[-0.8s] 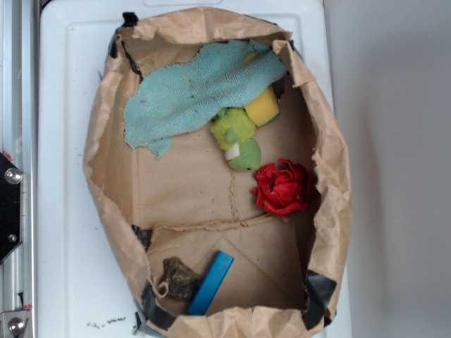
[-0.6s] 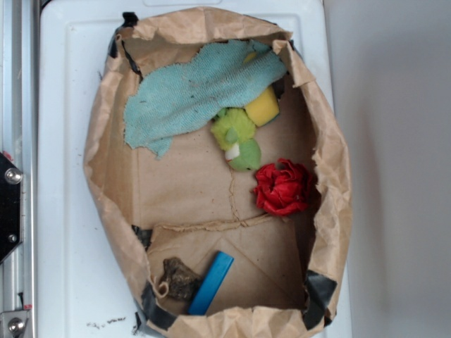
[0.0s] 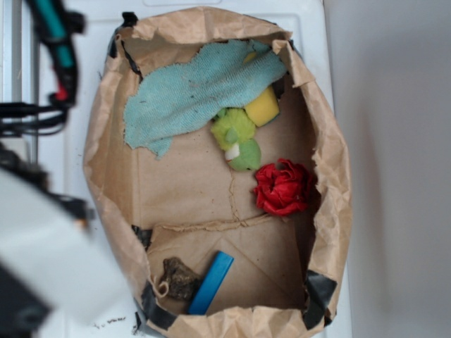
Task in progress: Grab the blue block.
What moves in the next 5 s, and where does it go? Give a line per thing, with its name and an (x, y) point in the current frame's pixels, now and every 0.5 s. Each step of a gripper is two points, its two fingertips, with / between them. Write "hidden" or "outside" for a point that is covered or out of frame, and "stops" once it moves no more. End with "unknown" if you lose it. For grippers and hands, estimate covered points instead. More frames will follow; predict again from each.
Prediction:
robot gripper: outside (106, 190)/(173, 246) (160, 181)/(224, 237) (158, 176)/(221, 232) (167, 173)/(227, 225) (186, 177)/(243, 225) (180, 218)/(236, 264) (180, 221)/(233, 264) (186, 241)/(236, 280) (209, 251)/(257, 289) (243, 254)/(289, 290)

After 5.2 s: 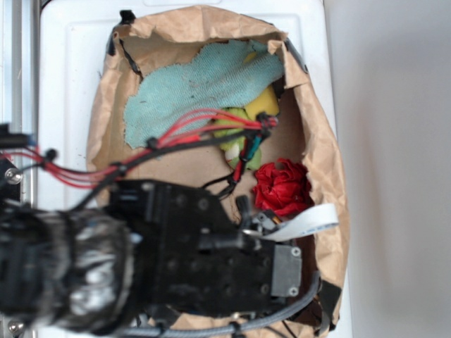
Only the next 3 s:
robot gripper: (233, 252)/(278, 290) (208, 248)/(253, 289) (173, 257)/(215, 296) (163, 269)/(203, 306) (159, 278)/(183, 299) (213, 252)/(237, 270) (267, 225)/(290, 241)

